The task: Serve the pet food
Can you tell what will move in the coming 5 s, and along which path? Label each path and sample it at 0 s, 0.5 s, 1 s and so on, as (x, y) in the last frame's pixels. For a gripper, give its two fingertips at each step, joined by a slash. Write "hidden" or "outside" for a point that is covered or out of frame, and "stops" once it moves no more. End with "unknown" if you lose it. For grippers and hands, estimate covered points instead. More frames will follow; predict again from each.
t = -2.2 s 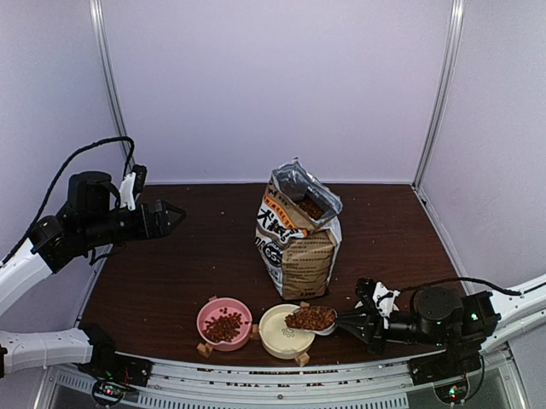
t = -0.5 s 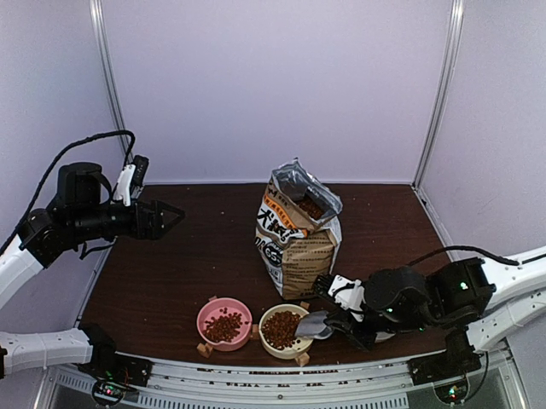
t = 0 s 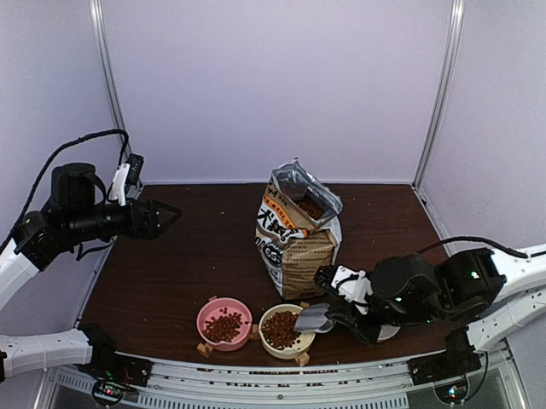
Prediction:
metal scoop: (317, 319) (322, 255) (326, 198) hidden hidden hidden hidden (297, 195) (294, 189) (299, 192) (311, 186)
robot's left gripper: (157, 209)/(180, 212) (152, 207)/(175, 207) (151, 201)/(173, 198) (153, 202)/(175, 199) (155, 203)/(177, 201) (153, 201)/(174, 199) (150, 200)/(172, 198) (151, 201)/(173, 199) (152, 201)/(174, 199) (152, 202)/(175, 200) (155, 202)/(178, 199)
robot's right gripper: (327, 315)/(328, 313) (337, 270)/(339, 267) (351, 182)/(354, 180) (339, 185)/(342, 184) (307, 210)/(309, 209) (293, 205)/(295, 204) (295, 204)/(297, 203) (297, 197)/(299, 196) (306, 185)/(308, 184) (313, 195)/(315, 194) (329, 188)/(331, 187)

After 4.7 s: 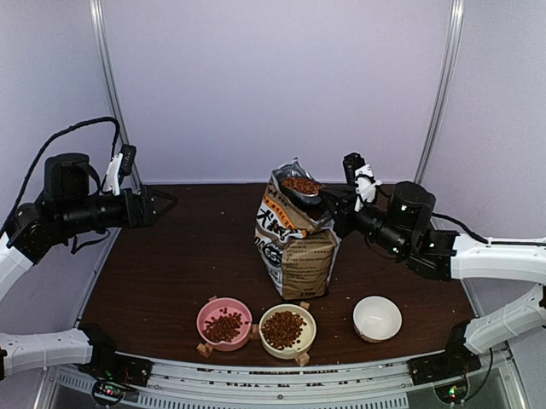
metal scoop: (304, 191) (315, 183) (317, 176) (297, 200) (269, 243) (249, 285) (242, 309) (244, 321) (245, 318) (250, 317) (255, 317)
robot's right gripper: (321, 192)/(323, 191) (334, 188)/(336, 187) (338, 184)/(340, 182) (327, 204)/(328, 202) (295, 254)/(296, 251) (274, 292)/(275, 289) (263, 313)/(264, 310) (262, 322)/(263, 320) (263, 318)/(264, 315) (265, 318)/(266, 316) (269, 315)/(270, 313)

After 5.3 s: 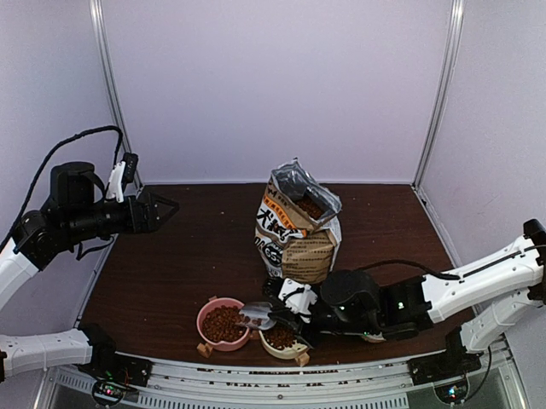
metal scoop: (258, 316) (254, 313) (249, 311) (246, 307) (290, 221) (370, 177) (380, 219) (366, 239) (361, 248) (362, 252) (365, 255)
robot's left gripper: (154, 209)/(178, 206) (153, 208)/(176, 206) (154, 211)/(176, 209) (155, 215)/(177, 213) (153, 210)/(173, 205) (151, 207)/(170, 201) (147, 207)/(167, 201) (148, 209)/(167, 203) (151, 211)/(171, 205) (148, 209)/(168, 204) (147, 209)/(167, 204)
robot's right gripper: (270, 315)/(271, 312) (265, 310)/(266, 308) (259, 315)/(259, 312) (251, 301)/(251, 298) (306, 195)/(309, 193) (405, 153)/(407, 153) (388, 220)/(390, 220) (374, 233)/(376, 233) (370, 245)/(372, 246) (363, 257)/(368, 258) (359, 253)/(377, 257)

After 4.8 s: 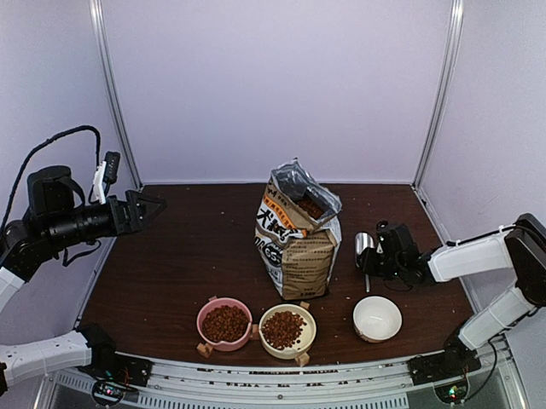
robot's left gripper: (147, 209)/(166, 203) (151, 211)/(170, 208) (180, 210)/(194, 214) (212, 221)/(228, 227) (213, 218)/(229, 223) (207, 220)/(222, 225) (207, 221)/(223, 226) (203, 218)/(220, 221) (206, 218)/(223, 220) (201, 219)/(219, 220) (201, 218)/(220, 220)
robot's right gripper: (358, 259)/(370, 262) (362, 231)/(383, 234) (347, 189)/(366, 195) (321, 200)/(340, 203) (324, 201)/(344, 200) (315, 195)/(315, 195) (290, 193)/(302, 192) (307, 176)/(335, 173) (287, 233)/(323, 227) (287, 228)/(315, 224) (310, 212)/(310, 211)

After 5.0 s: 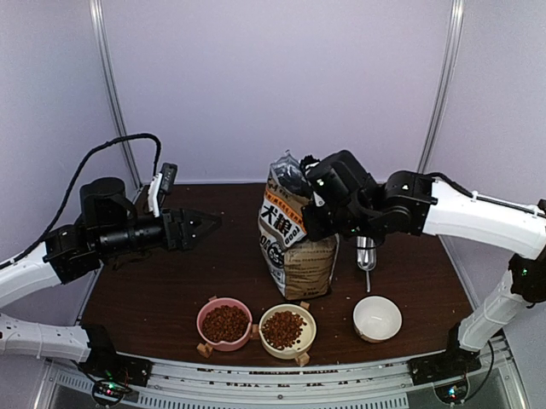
brown dog food bag: (298, 230) (319, 243) (323, 245) (324, 246) (326, 246) (323, 243) (319, 240) (287, 238) (276, 237) (283, 238) (288, 238)
robot's left gripper: (201, 218)/(220, 220) (214, 192)/(235, 198) (269, 177)/(275, 184) (296, 185)/(300, 191) (310, 183)/(311, 186) (313, 185)/(313, 185) (276, 166)/(277, 167) (234, 166)/(253, 173) (243, 179)/(245, 179) (248, 182)/(248, 182) (231, 179)/(252, 177)
robot's right gripper: (310, 212)/(310, 211) (351, 229)/(351, 228) (351, 230)/(351, 229) (353, 228)/(353, 228) (356, 229)/(356, 229) (355, 228)/(356, 228) (348, 219)/(349, 219) (291, 220)/(291, 220) (292, 220)/(292, 219) (310, 212)/(310, 212) (330, 193)/(335, 190)

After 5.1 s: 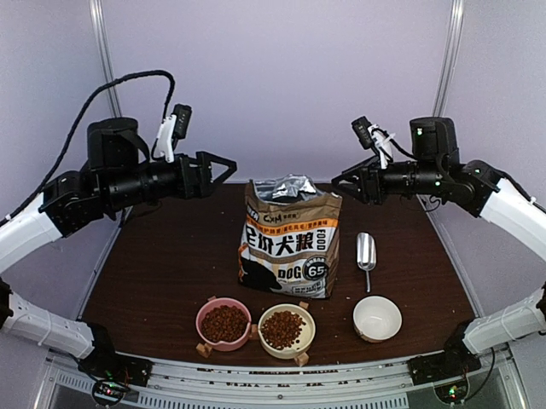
brown dog food bag: (289, 238) (289, 238) (288, 238) (288, 243) (287, 244) (286, 245) (286, 246) (284, 247) (284, 247) (284, 249) (284, 252)
robot's left gripper: (211, 166)/(236, 167) (204, 182)/(223, 194) (207, 185)/(222, 199) (216, 183)/(226, 205) (252, 184)/(255, 206) (271, 202)/(271, 204) (257, 203)/(257, 203) (253, 207)/(253, 207) (253, 207)/(253, 208) (252, 206)/(252, 206) (240, 208)/(244, 232)
robot's right gripper: (332, 184)/(341, 176) (313, 205)/(325, 189) (301, 211)/(314, 193) (305, 208)/(305, 207) (308, 210)/(309, 209) (313, 208)/(313, 208) (317, 205)/(317, 204) (286, 188)/(296, 169) (263, 211)/(274, 192) (272, 219)/(273, 216) (277, 218)/(277, 218)

